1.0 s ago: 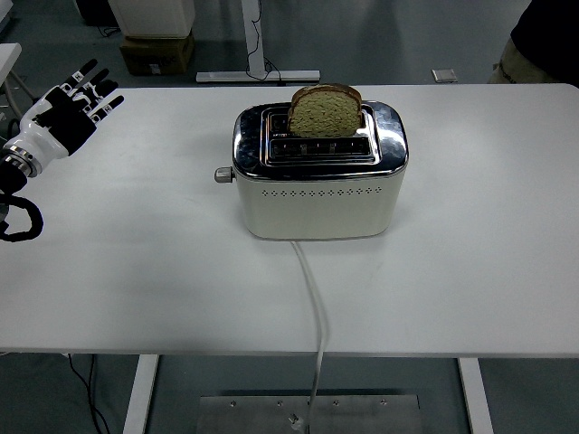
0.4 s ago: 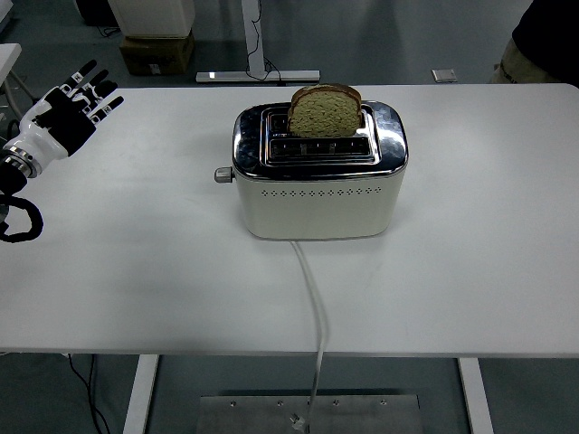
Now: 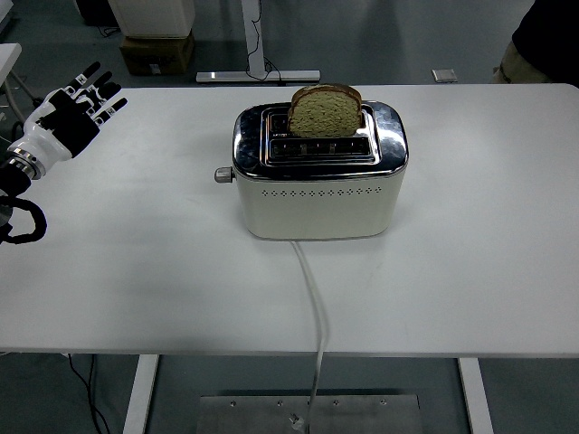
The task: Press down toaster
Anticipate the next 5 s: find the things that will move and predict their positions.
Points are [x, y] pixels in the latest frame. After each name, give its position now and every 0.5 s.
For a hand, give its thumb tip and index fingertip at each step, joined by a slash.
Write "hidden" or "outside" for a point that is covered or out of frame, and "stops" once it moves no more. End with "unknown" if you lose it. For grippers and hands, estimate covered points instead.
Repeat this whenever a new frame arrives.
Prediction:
left robot hand: [126, 100]/[99, 63] [126, 102]/[99, 65] [128, 103]/[102, 65] [128, 103]/[102, 66] [128, 90]/[103, 49] [124, 91]/[109, 38] [128, 132]/[137, 63] [132, 169]/[161, 88] [138, 194]/[175, 116] [157, 229]/[199, 157] [165, 238]/[208, 169]
human hand on the right: outside outside outside [576, 113]/[577, 109] [573, 114]/[577, 102] [571, 113]/[577, 98] outside outside outside outside outside

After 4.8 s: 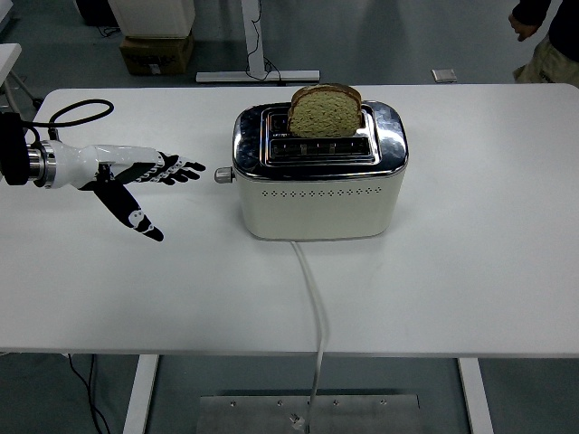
slice of bread: [325, 118] [325, 118] [325, 118] [325, 118] [325, 118] [325, 121] [325, 128] [325, 133] [325, 137] [327, 134] [331, 121]
silver toaster lever: [223, 175] [223, 175] [223, 175] [223, 175] [223, 175] [224, 178] [226, 183] [227, 187] [228, 191] [228, 188] [227, 176]
left robot hand: [162, 239]/[204, 168] [169, 238]/[213, 169] [174, 240]/[217, 170] [177, 239]/[219, 170] [180, 238]/[221, 171] [181, 241]/[222, 174] [183, 246]/[222, 179] [188, 248]/[225, 182] [192, 254]/[227, 187] [190, 262]/[225, 196] [179, 257]/[212, 193]
human hand on the right: outside outside outside outside outside [546, 33]/[546, 44] [524, 33]/[523, 45] stops
human hand on the left: [519, 41]/[516, 32] [536, 62]/[531, 54] [543, 60]/[536, 59] outside outside outside outside outside outside outside outside

